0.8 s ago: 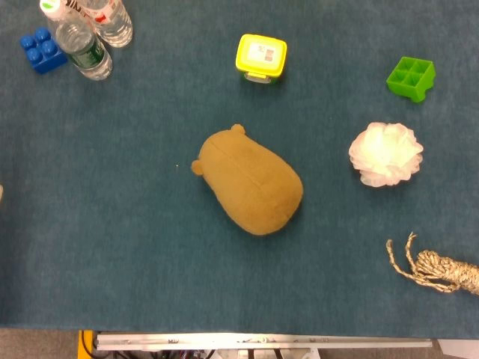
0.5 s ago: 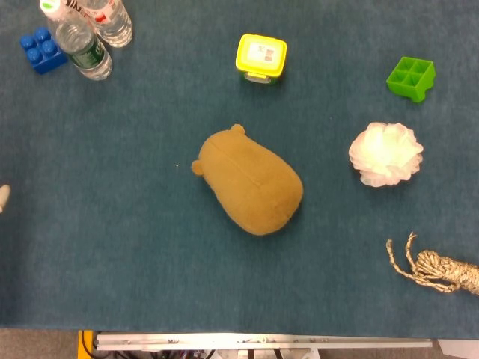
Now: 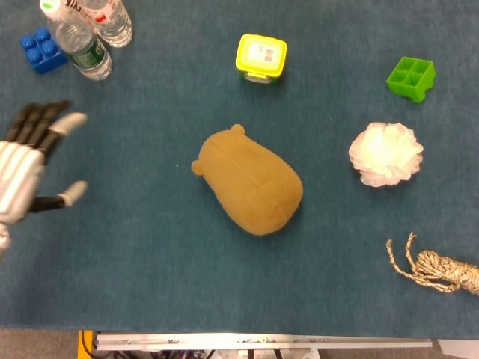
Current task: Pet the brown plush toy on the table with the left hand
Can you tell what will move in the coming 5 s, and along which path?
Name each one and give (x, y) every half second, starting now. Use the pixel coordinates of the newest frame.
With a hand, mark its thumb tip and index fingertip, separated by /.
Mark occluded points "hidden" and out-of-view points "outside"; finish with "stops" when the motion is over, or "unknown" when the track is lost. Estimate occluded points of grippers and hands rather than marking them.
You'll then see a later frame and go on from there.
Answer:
brown plush toy: (250, 180) (250, 180) (250, 180) (250, 180) (250, 180) (250, 180) (246, 176) (244, 176) (249, 180) (245, 176) (238, 169)
white five-fingered robot hand: (85, 184)/(85, 117) (171, 208)/(199, 151) (226, 248)/(264, 189) (250, 266)/(291, 204) (265, 270)/(306, 208) (274, 267)/(315, 208) (271, 256)/(310, 198) (271, 252)/(307, 191) (282, 264)/(321, 204) (282, 260)/(320, 203) (270, 242)/(304, 181)

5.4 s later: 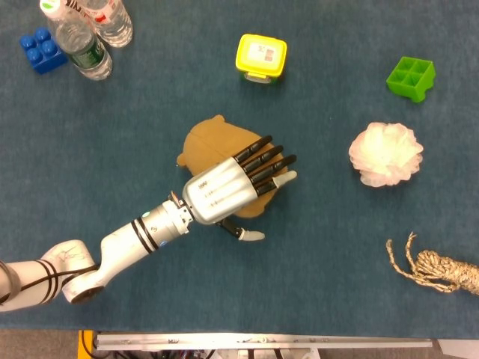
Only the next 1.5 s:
brown plush toy: (235, 167) (233, 168) (245, 178) (247, 179)
white five-fingered robot hand: (263, 236)/(296, 174) (257, 240)/(289, 176) (252, 235)/(282, 168) (214, 200)/(225, 126)

